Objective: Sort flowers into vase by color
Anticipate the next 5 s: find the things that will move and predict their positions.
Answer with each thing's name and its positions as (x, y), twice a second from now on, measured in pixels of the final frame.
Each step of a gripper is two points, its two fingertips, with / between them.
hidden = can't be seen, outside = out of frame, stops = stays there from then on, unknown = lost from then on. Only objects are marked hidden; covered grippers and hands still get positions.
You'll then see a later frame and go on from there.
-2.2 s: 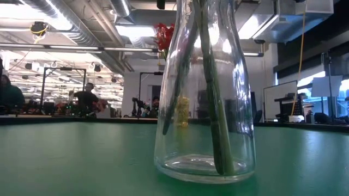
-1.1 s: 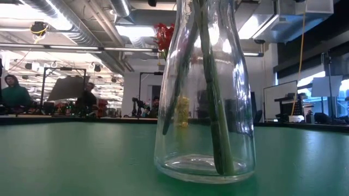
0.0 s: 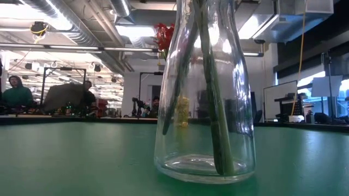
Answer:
clear glass vase: (205, 98) (205, 98) (205, 98) (205, 98) (199, 98) (185, 98) stops
flower with dark green stem: (210, 91) (210, 91) (210, 91) (210, 91) (200, 92) (174, 92) (171, 93) stops
flower with light green stem: (217, 94) (217, 94) (217, 94) (217, 94) (209, 93) (189, 92) stops
flower with thin green stem: (182, 70) (182, 70) (182, 70) (182, 70) (180, 71) (176, 73) (193, 87) (197, 90) stops
robot's left gripper: outside outside outside outside outside outside outside outside outside (100, 3)/outside (102, 2)/(102, 2)
robot's right gripper: outside outside outside outside/(231, 9) outside/(231, 10) outside/(231, 10) outside/(231, 10) outside/(231, 10) outside/(237, 4) (258, 0)/(252, 18) outside/(277, 1)

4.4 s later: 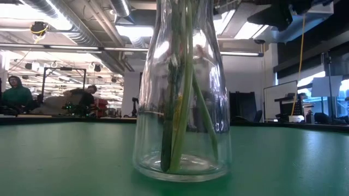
robot's left gripper: outside (103, 0)/outside (105, 15)/(105, 15) (115, 21)/(115, 21) (115, 21)/(115, 21) (115, 22)/(115, 22) (103, 19)/(103, 19) (98, 41)/(98, 41) (97, 45)/(97, 45) (96, 52)/(96, 52) (96, 52)/(96, 52)
robot's right gripper: outside/(248, 16) outside/(272, 3) outside outside (278, 30)/(278, 30) (273, 41)/(273, 41) (273, 44)/(273, 44) (272, 53)/(272, 53) (270, 55)/(270, 55) stops

